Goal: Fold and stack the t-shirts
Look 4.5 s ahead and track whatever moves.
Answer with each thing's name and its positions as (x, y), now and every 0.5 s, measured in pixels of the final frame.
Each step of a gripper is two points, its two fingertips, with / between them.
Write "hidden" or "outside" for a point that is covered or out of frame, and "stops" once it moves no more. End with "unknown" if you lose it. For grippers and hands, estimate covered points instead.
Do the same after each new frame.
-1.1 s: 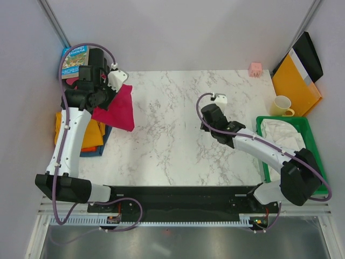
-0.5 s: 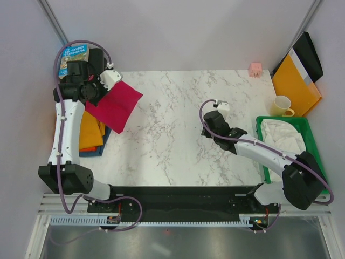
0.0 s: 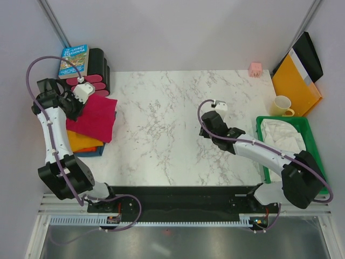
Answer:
folded red t-shirt: (93, 117) (85, 120) (80, 122) stops
robot's left gripper: (81, 113)/(81, 113) (67, 121)/(67, 121) (62, 128)/(62, 128) (52, 123)/(70, 128) (71, 121)/(77, 122) (97, 140)/(97, 140) (92, 141)/(93, 141) (70, 114)/(71, 114) (72, 121)/(74, 121) (80, 91)/(99, 97)
robot's right gripper: (202, 128)/(208, 129) (195, 130)/(201, 130) (192, 132)/(199, 132) (190, 131)/(196, 131) (187, 134)/(193, 134) (185, 134)/(191, 134) (184, 134)/(190, 134) (183, 135)/(190, 135) (186, 137)/(192, 137) (186, 136)/(192, 136)

